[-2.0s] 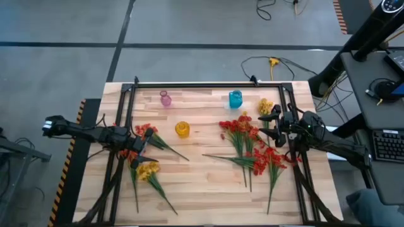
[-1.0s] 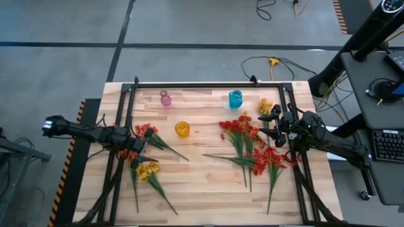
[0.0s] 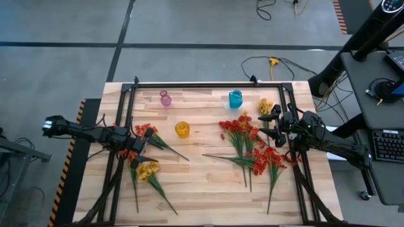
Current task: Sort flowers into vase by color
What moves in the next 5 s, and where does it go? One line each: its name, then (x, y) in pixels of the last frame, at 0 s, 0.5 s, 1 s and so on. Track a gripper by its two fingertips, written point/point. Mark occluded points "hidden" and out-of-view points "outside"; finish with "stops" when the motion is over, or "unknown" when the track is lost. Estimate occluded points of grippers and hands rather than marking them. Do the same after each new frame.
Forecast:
robot's left gripper: (163, 151)/(158, 161) (163, 151)/(158, 161) (164, 145)/(161, 156) (153, 130)/(147, 140) (162, 140)/(158, 151) (155, 159)/(149, 167) (170, 144)/(166, 153) (181, 160)/(178, 168) (179, 159)/(177, 170) (177, 171)/(175, 183) (167, 166)/(167, 179)
robot's right gripper: (256, 129)/(255, 120) (256, 129)/(255, 120) (261, 131)/(258, 122) (258, 125)/(255, 116) (238, 123)/(237, 114) (247, 135)/(250, 128) (246, 135)/(248, 127) (240, 144)/(243, 136) (231, 155)/(233, 147) (224, 160)/(226, 150) (222, 163)/(223, 153)

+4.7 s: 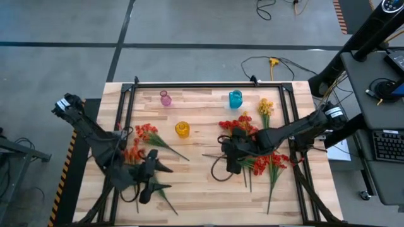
red flower bunch: (235, 142) (235, 142) (235, 142) (235, 142) (235, 142) (233, 143) (228, 145) (227, 145) (226, 146) (228, 146) (234, 136)
yellow flower bunch: (247, 144) (247, 144) (247, 144) (247, 144) (247, 144) (245, 144) (241, 145) (241, 145) (239, 146) stops
orange-red flower bunch: (252, 133) (252, 133) (252, 133) (252, 133) (252, 133) (250, 133) (246, 134) (246, 134) (244, 134) stops
robot's left gripper: (172, 172)/(171, 185) (166, 165)/(166, 177) (162, 153)/(164, 165) (162, 146)/(165, 158) stops
robot's right gripper: (224, 158)/(226, 147) (219, 161)/(220, 150) (219, 150)/(225, 142) (237, 147)/(244, 142) (233, 143)/(241, 137) (228, 144)/(235, 138) (223, 146)/(229, 140) (225, 149)/(232, 142) (224, 151)/(229, 146) (228, 146)/(228, 146) (234, 137)/(234, 137)

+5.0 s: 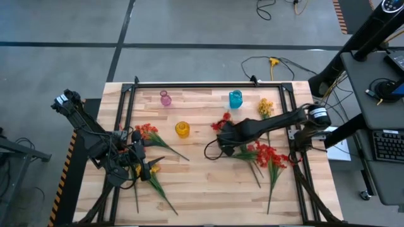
red flower bunch: (234, 136) (236, 120) (243, 102) (231, 103) (221, 108) (217, 123) (217, 120) (215, 114) (213, 110) stops
red flower bunch: (247, 155) (247, 150) (244, 170) stops
robot's left gripper: (161, 144)/(165, 156) (161, 144)/(165, 156) (162, 144)/(165, 156) (162, 145)/(166, 157) (163, 142)/(167, 154) (164, 144)/(167, 156) (165, 148)/(169, 160) (168, 152)/(171, 164) (169, 158)/(171, 170) (174, 175)/(171, 189) (181, 172)/(176, 185)
robot's right gripper: (234, 137)/(234, 137) (238, 122)/(238, 122) (245, 105)/(246, 104) (220, 116)/(220, 116) (218, 115)/(218, 115) (214, 131)/(214, 131) (214, 127)/(214, 127) (211, 121)/(211, 121) (211, 117)/(211, 116) stops

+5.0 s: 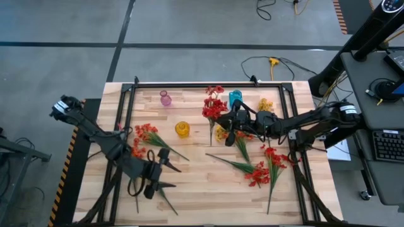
red flower bunch: (215, 110) (218, 110) (211, 107) (195, 100) (189, 96) (186, 95) (185, 97) (183, 99) (183, 99) (181, 102) (181, 102)
robot's left gripper: (181, 172)/(176, 185) (177, 165)/(172, 177) (171, 147)/(169, 161) (168, 146)/(166, 159) (168, 146)/(166, 158) (167, 143)/(167, 156) (167, 141)/(167, 153) (166, 136)/(168, 148) stops
robot's right gripper: (212, 117)/(212, 116) (213, 117)/(213, 116) (204, 113)/(205, 112) (190, 107)/(190, 107) (185, 101)/(185, 100) (184, 102)/(184, 102) (183, 103)/(183, 103) (183, 105)/(183, 105) (183, 105)/(183, 105) (181, 107)/(181, 107) (181, 108)/(181, 108)

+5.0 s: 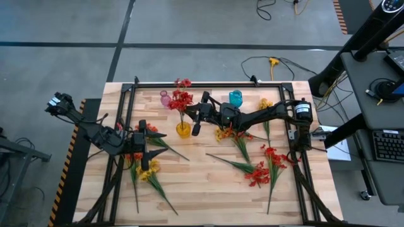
red flower bunch: (181, 102) (173, 102) (166, 100) (162, 104) stops
robot's left gripper: (166, 136)/(168, 149) (166, 136)/(168, 149) (166, 136)/(168, 149) (167, 146)/(166, 158) (162, 152)/(162, 163) (158, 156)/(158, 166) (159, 163)/(160, 173) (156, 173)/(157, 183) (149, 189)/(150, 198) (150, 198)/(148, 209) (145, 200)/(142, 212)
robot's right gripper: (181, 108)/(181, 108) (180, 112)/(181, 107) (181, 117)/(184, 108) (198, 121)/(200, 113) (211, 127)/(214, 119) (239, 140)/(244, 134) (231, 146)/(235, 139) (224, 155)/(226, 147) (216, 165)/(218, 156) (212, 168)/(214, 159) (188, 178)/(190, 168)

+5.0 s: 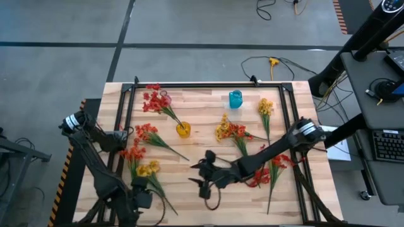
yellow flower bunch: (154, 182) (154, 182) (154, 182) (154, 182) (155, 180) (162, 172) (162, 170) (162, 170) (161, 172) (168, 174) (177, 175)
robot's left gripper: (145, 200)/(142, 212) (143, 200)/(140, 213) (142, 200)/(139, 213) (143, 198)/(141, 211) (144, 198)/(142, 210) (144, 198)/(142, 211) (142, 198)/(141, 211) (142, 199)/(141, 212) (143, 200)/(141, 212) (147, 201)/(146, 214) (155, 206)/(154, 220)
robot's right gripper: (188, 178)/(190, 168) (172, 188)/(175, 173) (161, 195)/(164, 179) (159, 195)/(162, 180) (162, 196)/(164, 181) (172, 186)/(171, 175) (174, 183)/(173, 172) (164, 180)/(166, 170) (166, 178)/(167, 173) (173, 176)/(174, 174) (188, 171)/(188, 169)

